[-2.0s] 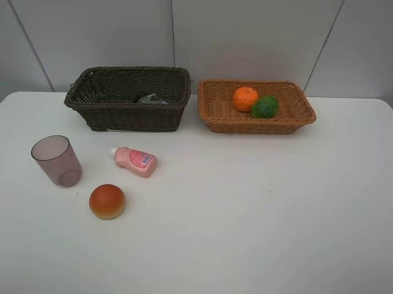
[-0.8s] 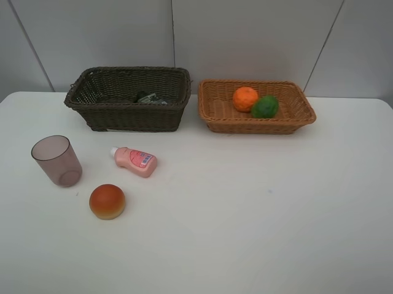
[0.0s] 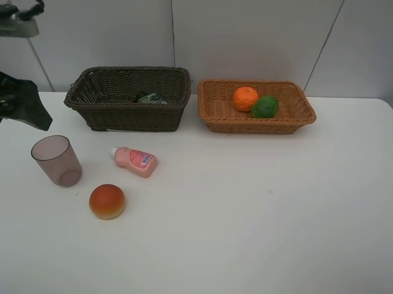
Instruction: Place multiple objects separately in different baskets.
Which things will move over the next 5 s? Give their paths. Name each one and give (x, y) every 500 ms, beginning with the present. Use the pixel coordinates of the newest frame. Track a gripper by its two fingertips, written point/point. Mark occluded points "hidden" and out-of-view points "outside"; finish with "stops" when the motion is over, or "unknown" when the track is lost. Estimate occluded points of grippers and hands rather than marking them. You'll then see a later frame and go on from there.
translucent pink cup: (57, 161) (57, 161) (57, 161) (57, 161) (57, 161) (57, 161) (56, 161) (57, 161) (58, 157) (62, 116) (80, 81)
black robot gripper: (48, 128)/(1, 120) (82, 155)/(40, 145) (87, 162)/(47, 151) (89, 166)/(51, 155) (90, 171)/(53, 160) (90, 176)/(54, 164) (84, 174)/(62, 167) (79, 171)/(69, 167) (80, 167)/(71, 163) (88, 123)/(77, 119) (104, 86)/(93, 83)

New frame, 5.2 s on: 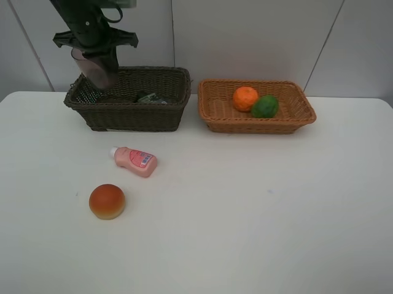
translucent pink cup: (95, 67) (103, 87) (105, 92) (109, 92) (109, 92) (109, 92) (109, 92) (109, 92) (109, 92) hidden hidden
black robot gripper: (115, 72)/(106, 70) (120, 91)/(111, 89) (119, 96)/(111, 95) (133, 98)/(102, 96) (131, 82)/(99, 73) (145, 94)/(125, 75) (146, 119)/(139, 95) (138, 144)/(142, 119) (132, 160)/(143, 134) (128, 170)/(141, 145) (129, 172)/(141, 147)

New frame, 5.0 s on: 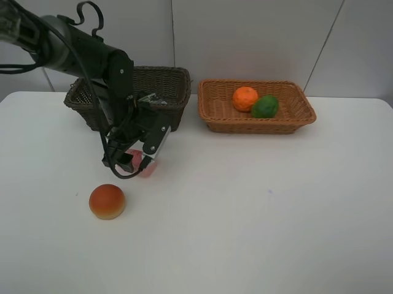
pink bottle with white cap: (135, 161) (135, 161) (135, 160) (135, 159) (135, 159) (137, 158) (143, 149) (159, 124) (155, 99) (148, 79) (146, 68)
black robot gripper: (129, 172)/(141, 147) (130, 176)/(142, 151) (132, 175)/(141, 154) (134, 173)/(141, 156) (134, 173)/(141, 156) (135, 173)/(141, 155) (143, 165)/(147, 144) (168, 139)/(164, 116) (177, 108)/(157, 89) (168, 82)/(145, 70) (163, 67)/(139, 60)

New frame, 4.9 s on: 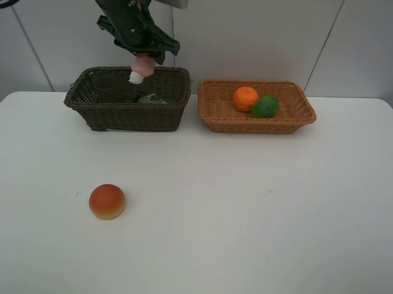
pink bottle with white cap: (142, 66) (155, 77) (155, 89) (160, 92) (164, 92) stops
black robot gripper: (160, 64)/(136, 57) (172, 75)/(148, 69) (172, 85)/(148, 80) (168, 84)/(139, 77) (161, 89)/(127, 78) (134, 138)/(106, 118) (120, 191)/(102, 166) (116, 205)/(104, 179) (117, 209)/(106, 184) (118, 215)/(107, 190) (118, 225)/(110, 196)

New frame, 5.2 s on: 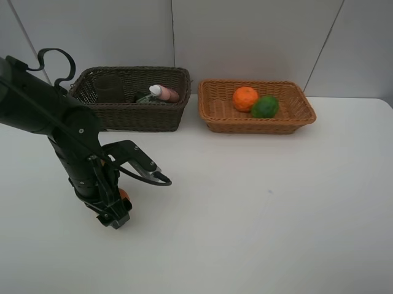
red-orange peach: (112, 203) (112, 204) (112, 204) (120, 175) (156, 121) (215, 68) (236, 71) (236, 87) (229, 90) (224, 93) (220, 104)
black robot gripper: (117, 228)/(111, 198) (115, 224)/(111, 197) (114, 223)/(111, 196) (125, 194)/(116, 168) (166, 137)/(150, 114) (227, 78)/(213, 59) (246, 85)/(236, 62) (246, 104)/(236, 79) (240, 107)/(229, 82) (235, 109)/(224, 85) (239, 105)/(227, 83)

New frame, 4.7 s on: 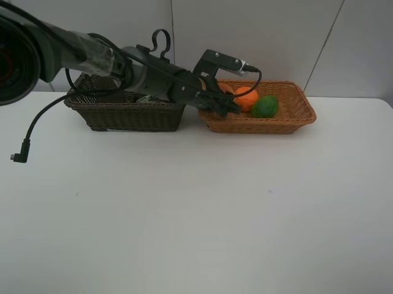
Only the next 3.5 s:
red-orange peach: (222, 95) (219, 108) stops
black robot gripper: (234, 111)/(222, 87) (241, 102)/(229, 81) (236, 93)/(230, 73) (134, 67)/(97, 65) outside outside outside outside

